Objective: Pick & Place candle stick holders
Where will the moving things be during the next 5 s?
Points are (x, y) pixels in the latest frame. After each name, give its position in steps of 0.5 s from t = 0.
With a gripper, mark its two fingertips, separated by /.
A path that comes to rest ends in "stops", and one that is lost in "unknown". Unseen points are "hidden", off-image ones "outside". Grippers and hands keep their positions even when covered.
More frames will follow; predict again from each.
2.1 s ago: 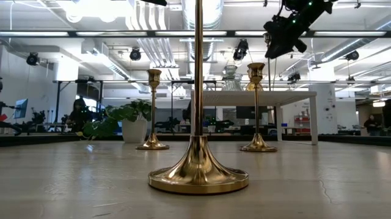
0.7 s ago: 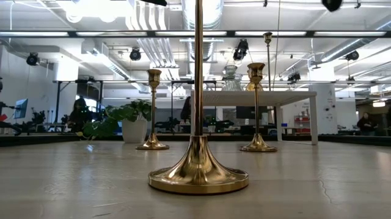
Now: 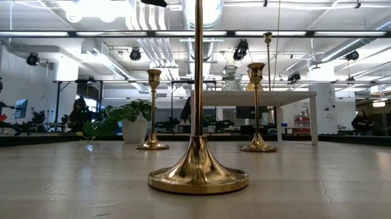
tall brass candlestick holder: (199, 100) (199, 100) (199, 100) (200, 100) (205, 97) (210, 95) (242, 83) (233, 37) (208, 22) (185, 19) (173, 17)
robot's left gripper: (158, 2)/(162, 4) (158, 3)/(163, 4) (159, 1)/outside (159, 3)/outside (159, 4)/(165, 1) (159, 6)/(165, 4) (157, 13)/(163, 10) (168, 3)/outside outside outside outside

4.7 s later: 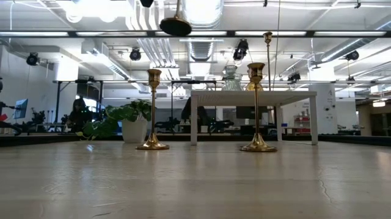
tall brass candlestick holder: (177, 19) (170, 16) (173, 17) (175, 18) (172, 20) (183, 23) (194, 32) (199, 46) (201, 52) (203, 59) (204, 64)
robot's left gripper: outside outside outside outside outside outside (195, 12)/(196, 12) (200, 37)/(201, 36) (208, 44)/(208, 43) (208, 49)/(209, 49) (205, 54)/(205, 53)
robot's right gripper: outside outside outside outside outside outside outside outside/(300, 0) (303, 1)/(305, 3) stops

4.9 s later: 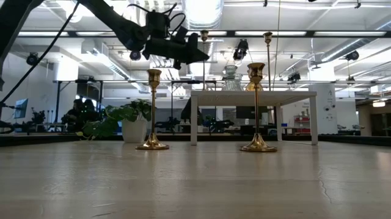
robot's left gripper: (205, 54)/(205, 54) (206, 53)/(207, 53) (205, 54)/(205, 54) (206, 55)/(206, 54) (205, 56)/(206, 56) (207, 58)/(208, 57) (206, 58)/(208, 56) (191, 58)/(195, 55) (170, 54)/(173, 51) (140, 20)/(141, 12) (133, 46)/(134, 39)

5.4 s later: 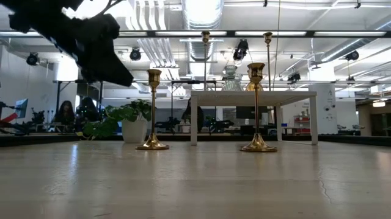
short brass candlestick holder: (153, 110) (153, 110) (153, 110) (156, 106) (170, 92) (191, 73) (212, 54) (211, 62) (211, 64) stops
robot's left gripper: (127, 81)/(129, 76) (130, 93)/(131, 90) (149, 107)/(150, 105) (156, 106)/(156, 105) (174, 72)/(174, 72) (192, 35)/(192, 34) (211, 48)/(212, 48) (209, 57)/(209, 57) (210, 63)/(211, 63) (208, 67)/(210, 65) (204, 65)/(206, 64)

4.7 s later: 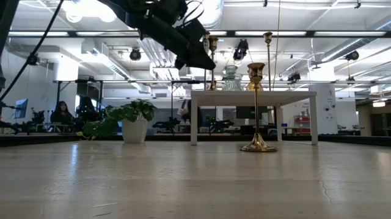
short brass candlestick holder: (257, 108) (257, 108) (257, 108) (257, 108) (257, 108) (257, 108) (268, 88) (282, 63) (296, 38) (299, 49) (286, 52)
robot's left gripper: (209, 65)/(211, 64) (203, 62)/(205, 60) (170, 53)/(171, 50) (141, 47)/(141, 43) (137, 56)/(138, 53) stops
robot's right gripper: outside outside (302, 10)/(303, 12) (296, 59)/(296, 59) (288, 89)/(291, 92) (256, 103)/(262, 106) (250, 103)/(251, 103) (267, 60)/(267, 60) (290, 36)/(290, 36) (293, 47)/(293, 47) (281, 51)/(281, 51)

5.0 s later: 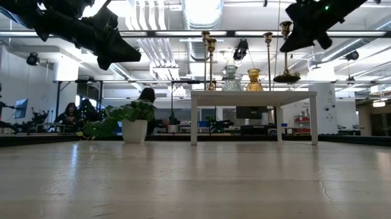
short brass candlestick holder: (286, 52) (280, 64) stops
robot's right gripper: (281, 51)/(281, 51) (275, 64)/(275, 64) (276, 67)/(277, 67) (276, 68)/(277, 68) (273, 63)/(279, 65) (299, 39)/(306, 49) (329, 16)/(329, 19) outside outside (305, 56)/(305, 56) (304, 56)/(304, 56)

